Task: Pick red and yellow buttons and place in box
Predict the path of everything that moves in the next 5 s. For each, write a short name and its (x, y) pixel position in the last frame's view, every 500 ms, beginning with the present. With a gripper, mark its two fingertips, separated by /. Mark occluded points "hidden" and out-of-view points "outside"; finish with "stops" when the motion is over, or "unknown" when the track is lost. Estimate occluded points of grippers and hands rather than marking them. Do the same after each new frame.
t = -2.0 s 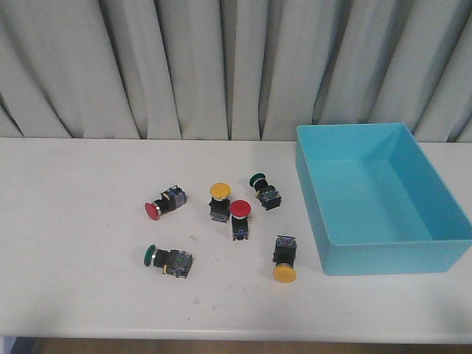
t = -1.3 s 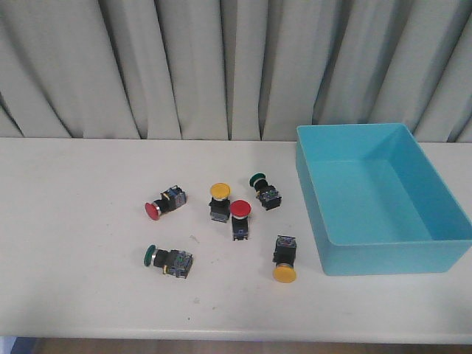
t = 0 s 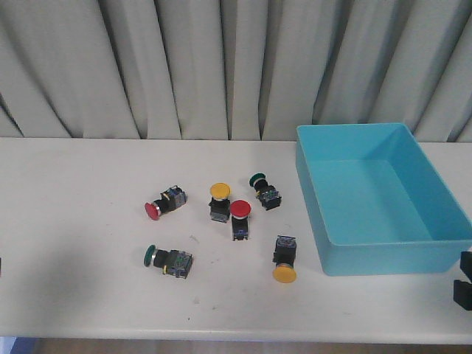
red push button: (240, 220) (240, 220) (240, 220) (240, 220) (241, 220) (241, 220) (241, 215) (237, 179) (233, 139) (225, 165) (214, 219)
robot's left gripper: outside (53, 190)/(80, 223) (191, 187)/(193, 224) (239, 192)/(237, 222) (256, 205)/(253, 233) (250, 212)/(248, 236) (250, 214)/(248, 230) (246, 169)/(252, 185) (237, 117)/(250, 132) (230, 145)/(245, 160) (198, 198)/(217, 208)
robot's right gripper: outside (464, 265)/outside (463, 265)/outside (463, 265)/outside (463, 267)/outside stops

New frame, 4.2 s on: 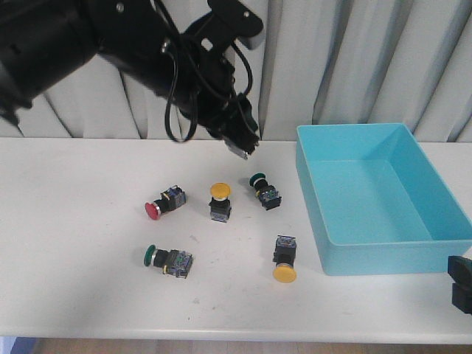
red push button: (231, 131) (220, 189) (210, 240) (225, 238) (239, 236) (242, 235) (242, 235) (242, 235) (242, 235) (249, 221) (292, 213)
robot's left gripper: (237, 112)/(252, 127) (214, 171)/(232, 184) (203, 227)/(221, 237) (194, 212)/(209, 214) (230, 222)/(242, 222) (232, 223)/(243, 223) (232, 223)/(244, 223) (233, 224)/(244, 224) (233, 225)/(244, 225) (230, 231)/(249, 236) (193, 258)/(210, 283)
robot's right gripper: (463, 269)/outside (463, 269)/outside (463, 270)/outside (463, 270)/outside (457, 270)/outside (364, 283)/(385, 242) (259, 274)/(272, 230) (234, 268)/(244, 232) (236, 258)/(243, 237) (240, 252)/(247, 231) (342, 189)/(355, 178)

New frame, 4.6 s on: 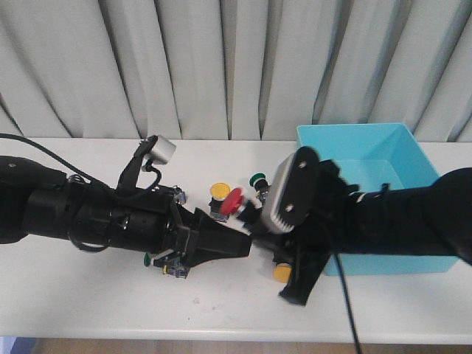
red push button: (251, 217) (303, 212) (355, 207) (386, 207) (384, 213) (382, 219) (381, 221) hidden hidden hidden hidden
robot's left gripper: (227, 238)/(246, 246) (182, 257)/(198, 285) (170, 251)/(186, 280) (170, 255)/(186, 284) (170, 255)/(186, 284) (169, 251)/(185, 281) (173, 207)/(195, 232) (201, 182)/(224, 199) (213, 185)/(236, 198) (221, 196)/(238, 206) (218, 195)/(232, 203)
robot's right gripper: (251, 240)/(259, 221) (365, 191)/(379, 182) (384, 209)/(400, 205) (377, 226)/(392, 224) (372, 224)/(397, 222) (363, 177)/(391, 172) (340, 251)/(366, 235) (336, 243)/(362, 228) (334, 239)/(360, 224) stops

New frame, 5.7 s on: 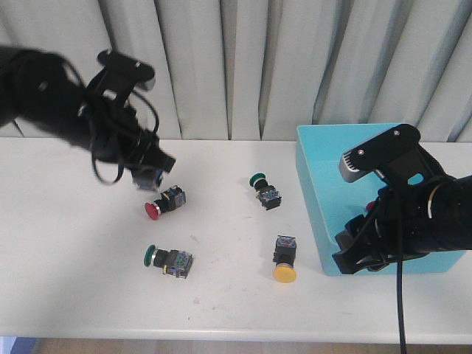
yellow push button: (146, 166) (213, 214) (238, 211) (241, 210) (243, 211) (269, 201) (341, 180) (377, 189) (359, 207) (350, 220) (350, 220)
robot's left gripper: (142, 151)/(160, 160) (201, 203)/(216, 210) (234, 198)/(246, 203) (238, 199)/(250, 203) (238, 199)/(250, 202) (236, 205)/(256, 214) (208, 238)/(223, 263) (197, 245)/(210, 272) (197, 244)/(210, 272) (197, 241)/(210, 268) (197, 240)/(210, 267)
robot's right gripper: (343, 240)/(368, 224) (334, 251)/(358, 232) (267, 268)/(281, 232) (236, 241)/(247, 209) (238, 232)/(245, 214) (253, 230)/(260, 212) (363, 184)/(378, 177) (370, 209)/(386, 207) (347, 223)/(361, 222) (343, 226)/(365, 225) (358, 188)/(385, 182)

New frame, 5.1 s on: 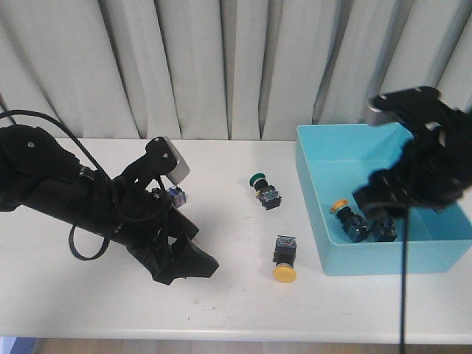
robot's left gripper: (197, 240)/(210, 267) (154, 225)/(174, 247) (133, 217)/(145, 225) (137, 225)/(137, 225) (133, 220)/(133, 220) (74, 175)/(74, 175) outside outside outside stops
robot's right gripper: (366, 206)/(393, 198) (413, 272)/(443, 262) (420, 263)/(436, 259) (430, 269)/(430, 269) (431, 274)/(431, 273) (431, 274)/(432, 274) (432, 275)/(432, 275) stops

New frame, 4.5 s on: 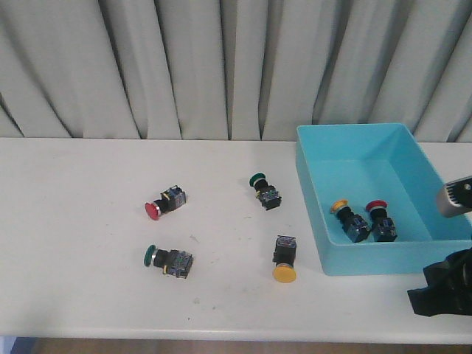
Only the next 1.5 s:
robot's right gripper: (433, 278)/(433, 278) (433, 278)/(433, 278) outside outside

